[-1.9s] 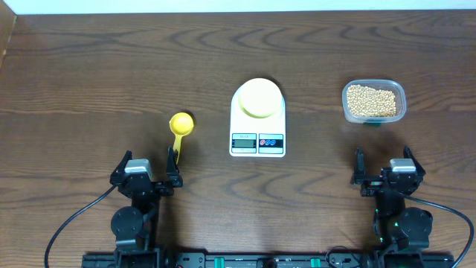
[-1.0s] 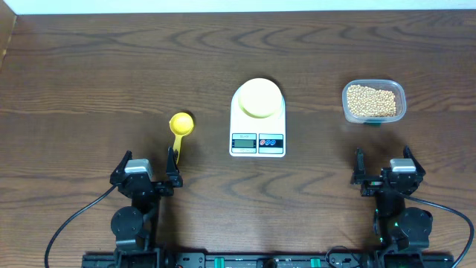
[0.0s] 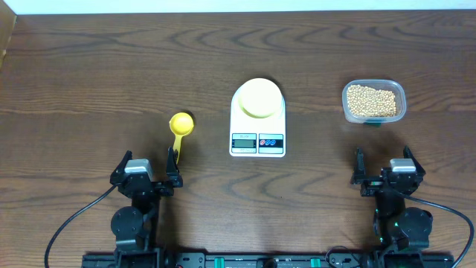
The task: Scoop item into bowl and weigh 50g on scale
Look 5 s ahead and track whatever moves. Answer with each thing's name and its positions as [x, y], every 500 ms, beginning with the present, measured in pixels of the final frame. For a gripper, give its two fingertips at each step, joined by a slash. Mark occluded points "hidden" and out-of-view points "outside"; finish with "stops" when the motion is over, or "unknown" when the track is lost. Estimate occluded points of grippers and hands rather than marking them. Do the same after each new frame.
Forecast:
robot's left gripper: [132, 152]/[171, 150] [164, 144]/[194, 154] [147, 139]/[183, 144] [146, 150]/[179, 137] [151, 150]/[182, 137] [161, 153]/[185, 145] [171, 144]/[189, 141] [173, 148]/[189, 146] [173, 150]/[182, 149] [178, 150]/[181, 149] [187, 153]/[190, 153]

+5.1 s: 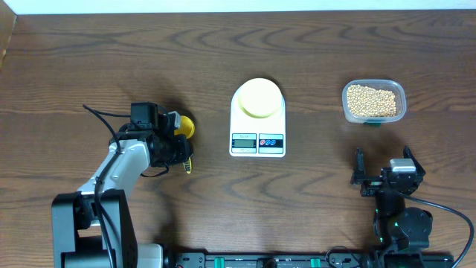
yellow measuring scoop: [184, 138] [183, 140] [181, 144] [184, 148] [188, 149] [192, 149] [196, 149] [197, 148] [200, 147] [202, 147] [205, 150]
robot's left gripper: [186, 152]/[190, 152] [184, 154]/[190, 153] [180, 158]/[187, 157] [184, 163]/[193, 161] [193, 161]/[197, 160] [197, 161]/[201, 160] [196, 161]/[205, 159] [201, 160]/[205, 159] [206, 158]/[210, 157] [203, 155]/[206, 153] [200, 153]/[202, 152]

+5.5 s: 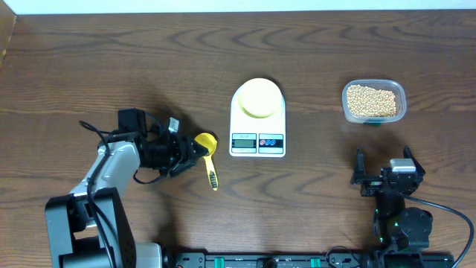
yellow measuring scoop: [207, 154] [207, 154] [207, 154] [208, 152] [208, 152] [207, 152] [207, 152] [207, 149] [211, 132] [201, 118] [190, 109]
robot's left gripper: [196, 161]/[207, 151] [197, 177]/[210, 169] [201, 171]/[209, 166] [204, 166]/[212, 162] [206, 163]/[214, 159] [207, 163]/[214, 160] [210, 164]/[216, 161] [214, 161]/[215, 160] [213, 138]/[214, 137] [201, 127]/[202, 126] [188, 117]/[188, 117]
robot's right gripper: [359, 149]/[403, 148] [359, 149]/[403, 148] [359, 149]/[403, 148] [359, 149]/[403, 148] [359, 149]/[403, 148] [359, 149]/[403, 148] [359, 149]/[403, 148] [359, 149]/[403, 148] [359, 149]/[403, 148] [359, 149]/[403, 148] [336, 156]/[372, 141]

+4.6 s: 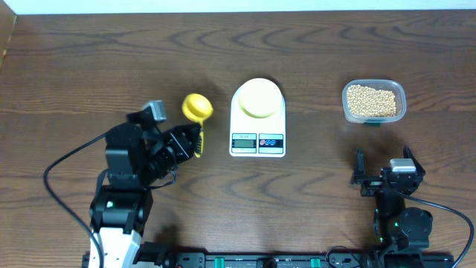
yellow measuring scoop: [198, 116] [189, 109] [186, 105] [186, 92] [187, 84] [187, 84] [188, 84] [191, 86] [193, 85] [196, 81] [201, 90]
robot's left gripper: [197, 125]/[198, 124] [188, 117]/[188, 117] [187, 115]/[188, 115] [188, 101]/[189, 101] [188, 95]/[188, 94] [188, 95]/[188, 94] [190, 96]/[189, 95] [191, 96]/[190, 96] [194, 97]/[194, 97] [194, 101]/[195, 93] [187, 107]/[192, 97]
robot's right gripper: [359, 149]/[403, 148] [336, 157]/[369, 140] [344, 142]/[370, 133] [313, 109]/[319, 112] [239, 131]/[242, 133] [208, 126]/[210, 127] [202, 120]/[204, 122] [194, 120]/[196, 122] [193, 126]/[194, 126] [196, 127]/[196, 127] [210, 136]/[210, 136]

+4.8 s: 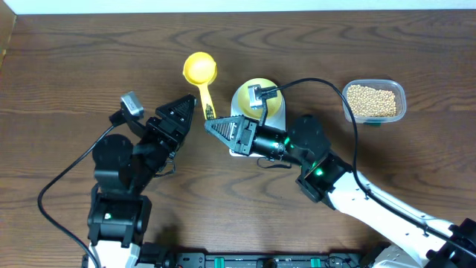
yellow measuring scoop: [202, 79] [199, 112] [203, 117] [199, 122] [200, 121] [201, 118] [203, 117] [206, 118] stops
robot's left gripper: [188, 107]/[193, 97] [184, 112]/[190, 102] [183, 119]/[189, 108] [186, 118]/[190, 111] [189, 116]/[190, 115] [191, 116]/[191, 115] [195, 118]/[196, 117] [199, 119]/[199, 118] stops
robot's right gripper: [208, 125]/[208, 125] [215, 149]/[215, 149] [220, 155]/[220, 155] [220, 156]/[220, 156] [224, 155]/[224, 155] [221, 145]/[240, 136] [224, 129]/[243, 121] [222, 133]/[229, 129] [223, 134]/[226, 132] [225, 133]/[225, 133] [224, 138]/[227, 136]

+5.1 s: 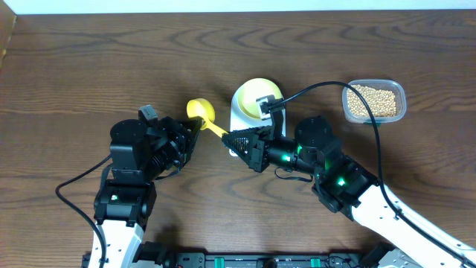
yellow measuring scoop: [208, 118] [208, 118] [208, 118] [208, 117] [217, 107] [265, 83] [326, 77] [336, 74] [351, 56] [353, 62] [361, 59]
robot's left gripper: [201, 120]/[201, 119] [201, 120]/[201, 119] [201, 120]/[201, 119] [201, 120]/[201, 119] [199, 132]/[204, 105] [205, 128]/[220, 114] [196, 134]/[218, 127] [172, 139]/[203, 129] [170, 147]/[204, 138] [173, 126]/[211, 122] [197, 136]/[230, 138]
robot's right gripper: [224, 138]/[226, 137] [224, 137]/[225, 136] [223, 135]/[226, 133] [225, 133]/[225, 133] [232, 123]/[232, 123] [280, 98]/[280, 98] [347, 96]/[347, 96] [351, 94]/[351, 94] [364, 71]/[364, 71] [362, 73]/[362, 73] [370, 67]/[370, 67]

